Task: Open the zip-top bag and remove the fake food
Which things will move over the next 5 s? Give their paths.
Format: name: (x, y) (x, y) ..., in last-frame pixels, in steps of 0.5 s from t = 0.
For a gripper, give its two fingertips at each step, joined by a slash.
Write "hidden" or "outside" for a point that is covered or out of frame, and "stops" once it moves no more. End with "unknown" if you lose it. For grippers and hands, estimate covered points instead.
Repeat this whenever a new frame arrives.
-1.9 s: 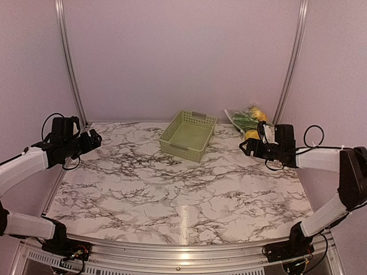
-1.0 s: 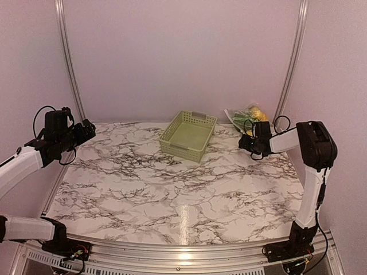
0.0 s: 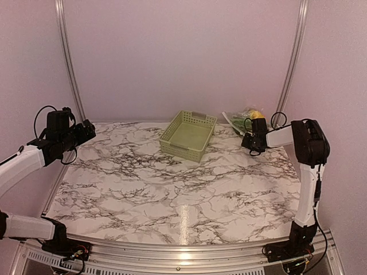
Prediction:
clear polka-dot zip-top bag of fake food: (247, 124) (248, 128) (238, 127) (202, 141) (179, 164) (170, 180) (169, 182) (167, 183) (165, 186) (164, 191) (162, 191)
yellow fake lemon: hidden (257, 128) (252, 120) (224, 128) (198, 149) (183, 166) (182, 167) (182, 169) (185, 177) (187, 186) (185, 187)
dark green fake cucumber: hidden hidden (227, 121) (193, 138) (169, 164) (160, 181) (159, 183) (156, 178) stops
robot's left gripper: (76, 137)/(94, 127) (84, 133)/(101, 125) (97, 128)/(111, 123) (111, 122)/(123, 127) (121, 128)/(133, 142) (147, 157)/(154, 174) (142, 163)/(149, 180) (143, 168)/(143, 170) (143, 170)/(143, 170) (147, 170)/(147, 170) (148, 169)/(148, 169)
robot's right gripper: (248, 143)/(248, 143) (255, 120)/(255, 120) (252, 111)/(252, 111) (224, 113)/(224, 113) (182, 162)/(182, 162) (180, 159)/(180, 159) (181, 159)/(181, 159) (182, 161)/(182, 161) (188, 158)/(194, 148) (181, 172)/(185, 153) (173, 180)/(175, 164)

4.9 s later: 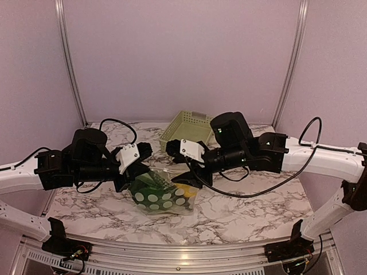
clear polka-dot zip-top bag of fake food: (163, 191) (159, 190) (157, 187) (157, 187) (157, 188) (159, 187) (164, 184) (167, 186) (167, 188) (167, 189) (157, 188)
yellow fake lemon: (186, 187) (182, 183) (180, 182) (180, 182) (180, 182) (182, 182) (189, 180) (190, 179) (189, 180) (189, 180) (177, 175)
dark green fake cucumber: (157, 181) (153, 179) (151, 177) (151, 177) (151, 177) (154, 176) (161, 175) (165, 181) (164, 183) (164, 184) (157, 186)
robot's left gripper: (149, 170)/(149, 170) (144, 169)/(144, 169) (143, 159)/(148, 171) (157, 158)/(160, 171) (159, 164)/(160, 166) (142, 162)/(143, 164) (126, 160)/(127, 162) (130, 155)/(137, 173) (143, 154)/(148, 169) (153, 165)/(156, 176) (156, 171)/(156, 171)
robot's right gripper: (172, 181)/(174, 162) (177, 170)/(179, 165) (177, 168)/(178, 168) (177, 170)/(177, 170) (177, 169)/(177, 169) (179, 168)/(179, 168) (193, 162)/(193, 161) (186, 170)/(186, 170) (184, 174)/(184, 174) (184, 174)/(184, 174) (175, 168)/(176, 167)

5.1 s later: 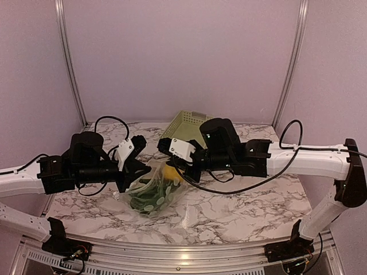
clear polka-dot zip-top bag of fake food: (153, 188) (138, 180) (134, 179) (138, 180) (142, 179) (147, 176) (152, 179) (158, 189) (156, 191) stops
yellow fake lemon: (173, 172) (151, 164) (146, 164) (149, 166) (152, 166) (153, 166) (159, 170) (168, 177) (169, 179) (171, 177) (171, 174)
dark green fake cucumber: (154, 187) (138, 179) (136, 180) (141, 181) (145, 182) (148, 183) (156, 183) (166, 191) (167, 193) (167, 191) (165, 189)
robot's left gripper: (151, 170)/(151, 170) (131, 154)/(131, 154) (134, 155)/(134, 155) (142, 157)/(142, 157) (144, 158)/(144, 158) (137, 157)/(143, 158) (148, 156)/(148, 156) (161, 172)/(161, 172) stops
robot's right gripper: (167, 164)/(167, 163) (131, 147)/(133, 141) (149, 141)/(157, 129) (160, 154)/(169, 148) (166, 166)/(168, 164) (171, 166)/(171, 165) (172, 167)/(172, 167) (185, 181)/(189, 175) (171, 187)/(178, 178) (165, 182)/(179, 171) (166, 179)/(175, 173)

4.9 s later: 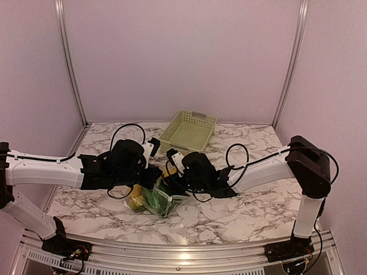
clear polka-dot zip-top bag of fake food: (155, 192) (156, 185) (156, 182) (156, 183) (156, 183) (156, 183) (156, 183) (157, 185) (154, 187) (152, 189) (151, 191)
yellow fake lemon: (170, 175) (176, 167) (196, 147) (190, 124) (189, 126) (187, 130) stops
dark green fake cucumber: (165, 190) (167, 185) (165, 182) (165, 182) (165, 182) (165, 182) (165, 182) (166, 184) (165, 184) (162, 186) (162, 186)
robot's left gripper: (161, 173)/(161, 173) (156, 169)/(156, 169) (151, 166)/(151, 166) (149, 168)/(149, 168) (150, 168)/(150, 168) (149, 167)/(149, 167) (149, 167)/(149, 167) (152, 171)/(152, 171) (153, 173)/(153, 173) stops
robot's right gripper: (166, 179)/(175, 173) (172, 172)/(182, 166) (193, 151)/(202, 145) (188, 126)/(197, 122) (187, 128)/(194, 125) (184, 126)/(195, 122) (190, 118)/(201, 114) (178, 151)/(185, 143) (167, 184)/(171, 178) (160, 198)/(171, 183) (159, 201)/(171, 190)

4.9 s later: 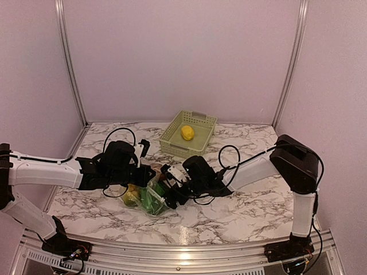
clear polka-dot zip-top bag of fake food: (151, 191) (154, 190) (155, 191) (156, 192) (157, 192) (157, 192) (158, 190) (161, 191) stops
dark green fake cucumber: (162, 187) (164, 184) (166, 186) (167, 188) (169, 188) (175, 188) (189, 185) (191, 191) (191, 157) (196, 134) (201, 115)
robot's left gripper: (155, 174)/(155, 174) (155, 174)/(155, 174) (156, 175)/(156, 175) (161, 181)/(161, 181) (161, 181)/(161, 181) (161, 181)/(161, 181) (160, 180)/(160, 180) stops
robot's right gripper: (159, 201)/(171, 190) (164, 188)/(175, 178) (173, 195)/(181, 188) (174, 191)/(182, 183) (180, 197)/(187, 190) (185, 199)/(187, 197) (197, 193)/(199, 191) (212, 206)/(214, 204) (209, 173)/(211, 171) (200, 125)/(203, 125) (202, 128)/(205, 128)

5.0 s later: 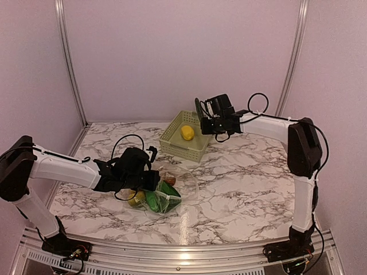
clear polka-dot zip-top bag of fake food: (162, 191) (162, 190) (162, 190) (162, 191) (158, 190) (156, 189) (154, 188) (156, 189) (159, 190) (162, 192) (159, 193)
dark green fake cucumber: (201, 115) (198, 122) (196, 137) stops
robot's right gripper: (203, 128)/(205, 128) (199, 134)/(203, 134) (193, 133)/(206, 132) (186, 158)/(193, 154) (176, 185)/(180, 182) (163, 182)/(173, 175) (160, 178)/(171, 171) (163, 175)/(170, 171) (169, 186)/(175, 181) (174, 182)/(180, 176) (169, 184)/(175, 178)

